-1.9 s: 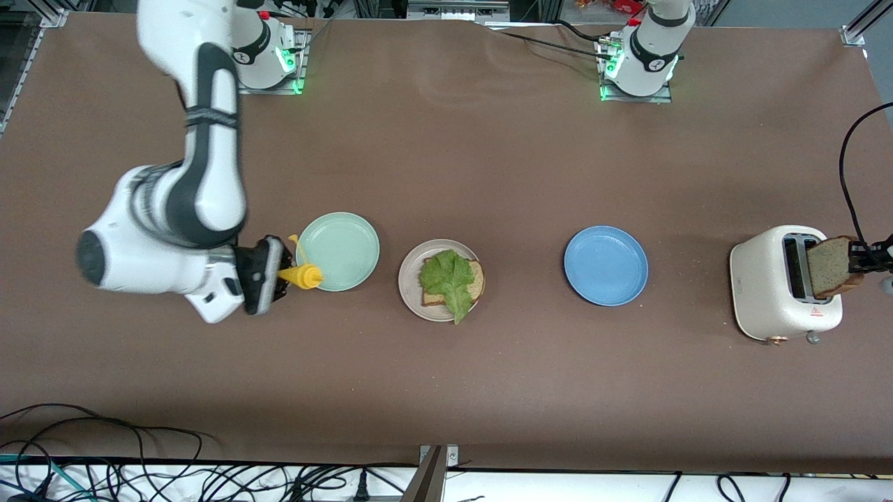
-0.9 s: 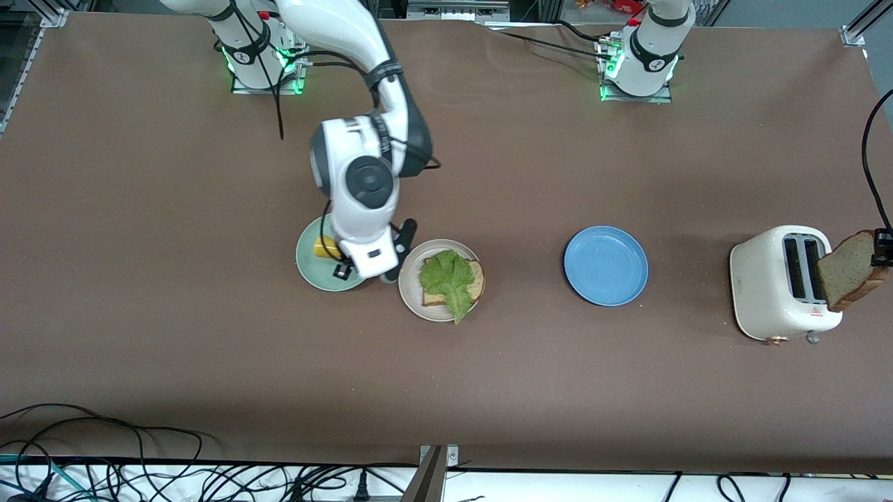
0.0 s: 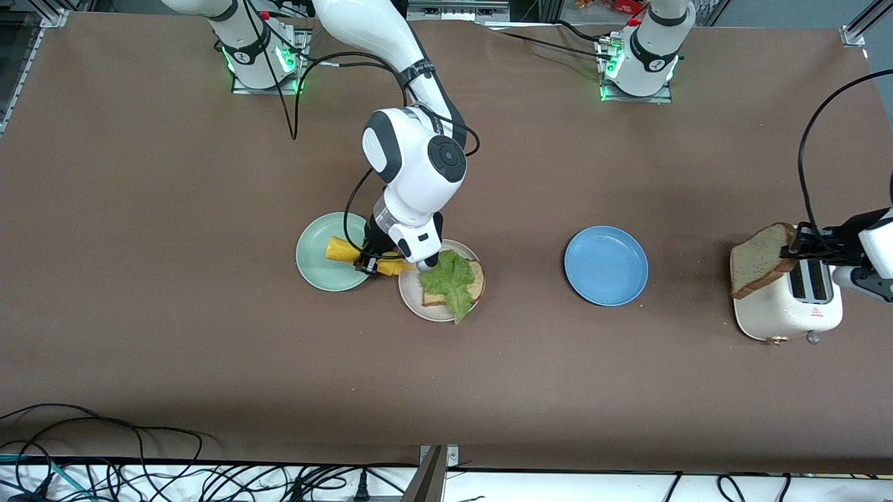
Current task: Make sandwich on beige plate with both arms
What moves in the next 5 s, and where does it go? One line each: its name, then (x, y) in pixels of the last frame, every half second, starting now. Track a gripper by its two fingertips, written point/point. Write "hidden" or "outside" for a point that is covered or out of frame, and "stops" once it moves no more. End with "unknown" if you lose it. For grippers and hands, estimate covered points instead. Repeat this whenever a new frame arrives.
yellow mustard bottle: (364, 258) (345, 261) (312, 299) (250, 296) (233, 280) (245, 264) (258, 249) (264, 241) stops
slice of bread: (763, 259) (732, 256) (709, 252) (655, 250) (591, 252) (533, 259) (475, 267) (443, 275) (437, 282) (438, 286) (445, 289)
robot's left gripper: (785, 253)/(789, 254) (748, 252)/(752, 254) (726, 249)/(729, 251) (673, 249)/(676, 250) (601, 250)/(603, 250) (521, 257)/(523, 257) (476, 266)/(478, 266) (457, 277)/(459, 276) (447, 282)/(449, 281) (454, 283)/(458, 283) (466, 289)/(483, 289)
robot's right gripper: (358, 266)/(359, 262) (342, 271)/(344, 266) (295, 292)/(297, 287) (246, 297)/(248, 292) (240, 286)/(241, 281) (260, 265)/(260, 260) (282, 250)/(282, 246) (267, 259)/(269, 237) (220, 266)/(224, 229) (173, 271)/(174, 230) (159, 274)/(165, 233)

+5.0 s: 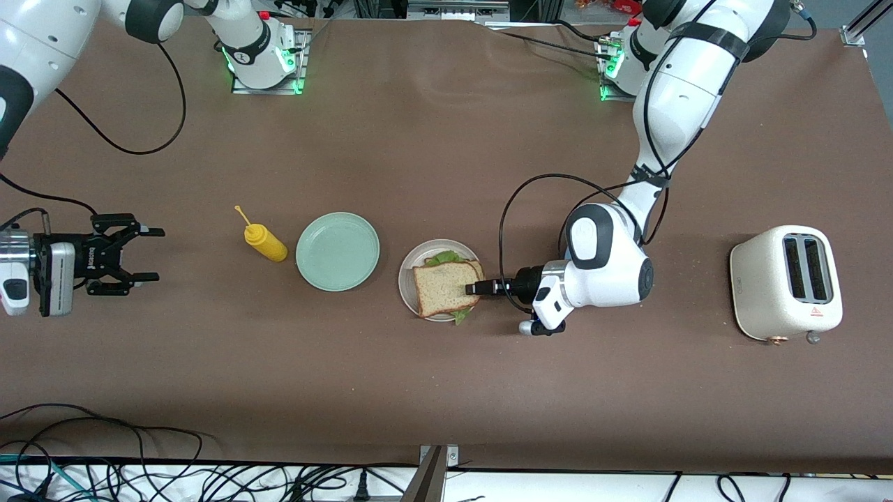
robot's left gripper: (466, 289)/(484, 289) (499, 304)/(523, 304) (549, 298)/(581, 304) (629, 287)/(669, 294) (711, 265)/(758, 268) (730, 228)/(782, 227) (730, 180)/(788, 178) (734, 153)/(794, 154) (741, 148)/(802, 148) (737, 148)/(798, 147) (734, 147)/(794, 147)
robot's right gripper: (159, 274)/(165, 233) (127, 247)/(148, 211) (92, 227)/(133, 201) (103, 195)/(157, 190) (72, 185)/(124, 188) (72, 167)/(122, 170) (71, 169)/(122, 172) stops

